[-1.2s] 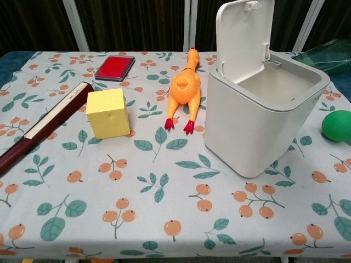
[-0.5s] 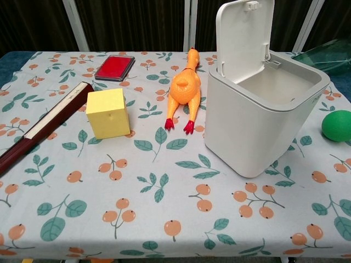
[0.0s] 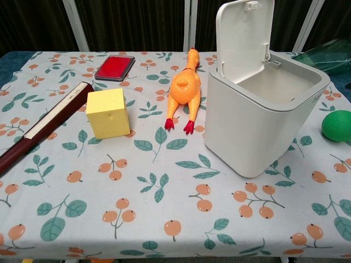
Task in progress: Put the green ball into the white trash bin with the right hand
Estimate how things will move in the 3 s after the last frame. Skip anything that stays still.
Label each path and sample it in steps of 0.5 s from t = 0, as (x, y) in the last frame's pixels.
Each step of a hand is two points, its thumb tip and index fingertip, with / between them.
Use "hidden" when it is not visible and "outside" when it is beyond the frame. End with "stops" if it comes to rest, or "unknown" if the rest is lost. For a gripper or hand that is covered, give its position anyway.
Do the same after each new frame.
green ball: (338, 126) (338, 126) (339, 124) (350, 87) (347, 18) (297, 55) (252, 94)
right robot hand: (350, 126)/(346, 87) (344, 143)/(317, 104) (341, 139)/(319, 115) (350, 107)/(336, 78) (350, 43)/(319, 7) (299, 81)/(263, 51) (317, 84)/(271, 22)

